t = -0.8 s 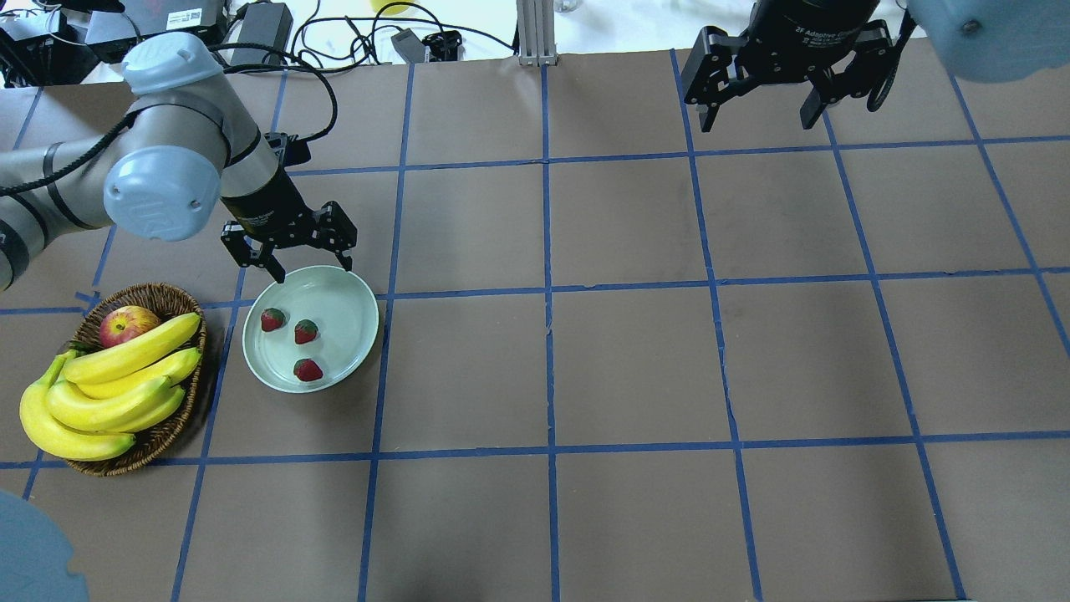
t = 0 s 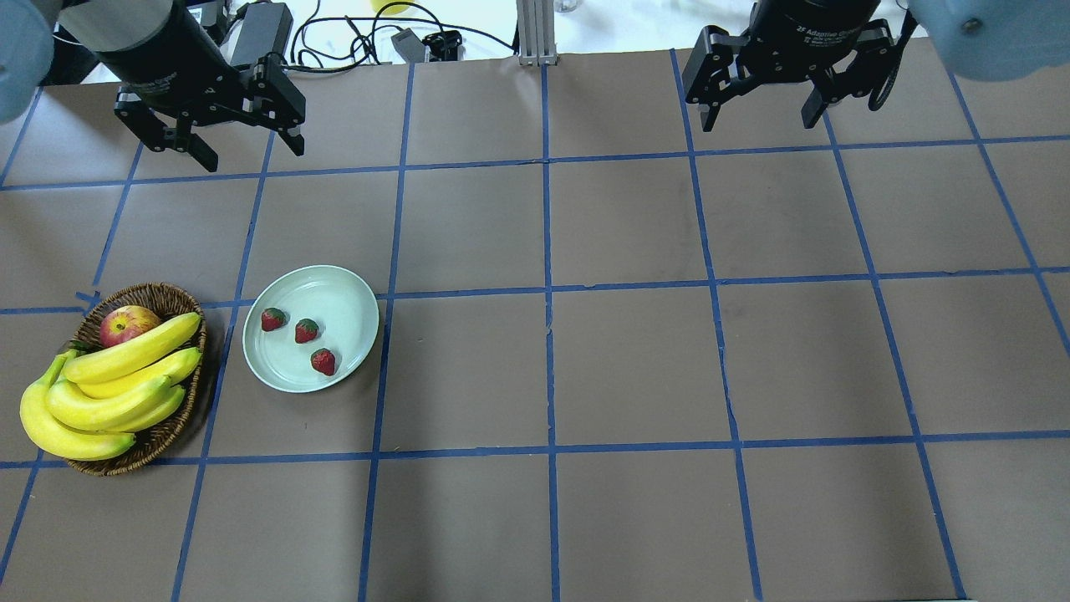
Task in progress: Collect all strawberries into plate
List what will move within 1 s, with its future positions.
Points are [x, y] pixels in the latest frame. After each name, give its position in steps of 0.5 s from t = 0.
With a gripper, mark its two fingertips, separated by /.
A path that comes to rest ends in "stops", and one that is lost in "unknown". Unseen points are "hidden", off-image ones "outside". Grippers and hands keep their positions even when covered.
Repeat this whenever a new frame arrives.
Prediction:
robot's left gripper: [222, 167]/[301, 151] [210, 177]/[293, 163] [223, 189]/[308, 183]

